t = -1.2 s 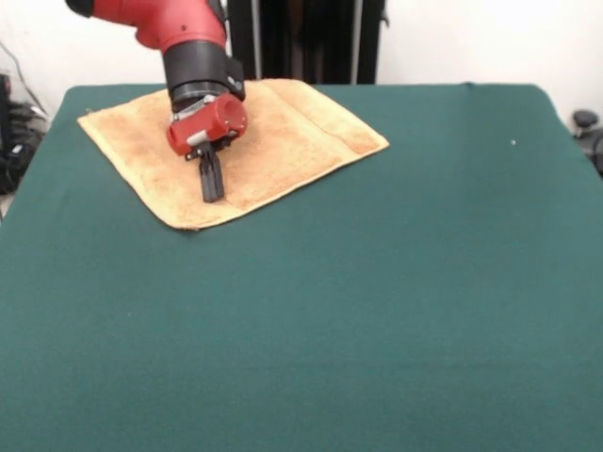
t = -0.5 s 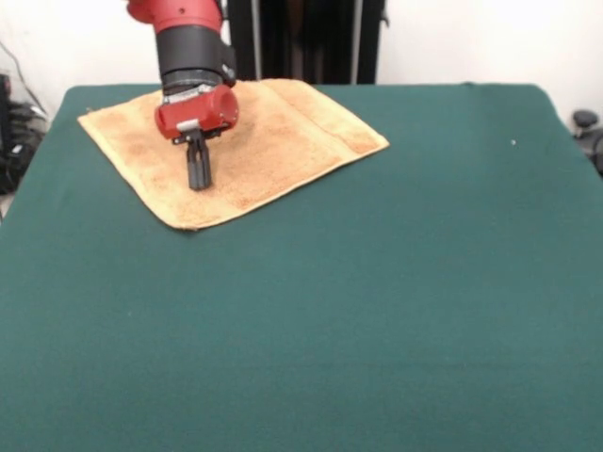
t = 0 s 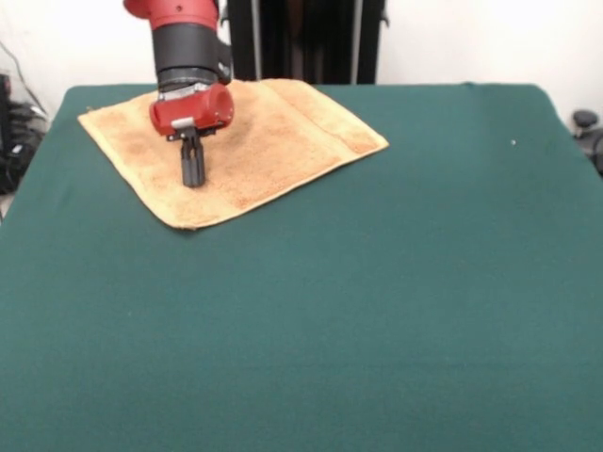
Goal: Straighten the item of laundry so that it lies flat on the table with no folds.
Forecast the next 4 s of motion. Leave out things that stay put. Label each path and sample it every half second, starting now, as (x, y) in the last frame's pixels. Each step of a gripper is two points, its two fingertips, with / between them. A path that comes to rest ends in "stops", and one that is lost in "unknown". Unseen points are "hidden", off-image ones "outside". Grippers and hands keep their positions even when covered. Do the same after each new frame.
orange towel: (229, 145) (227, 146) (222, 148) (196, 173) (143, 233) (133, 242) (127, 246) stops
gripper: (194, 182)/(194, 182) (190, 187)/(190, 187) (188, 190)/(188, 190) (148, 222)/(148, 222) (65, 300)/(65, 300) (57, 312)/(57, 312) (47, 313)/(47, 313) (51, 283)/(51, 283) (44, 233)/(44, 233)

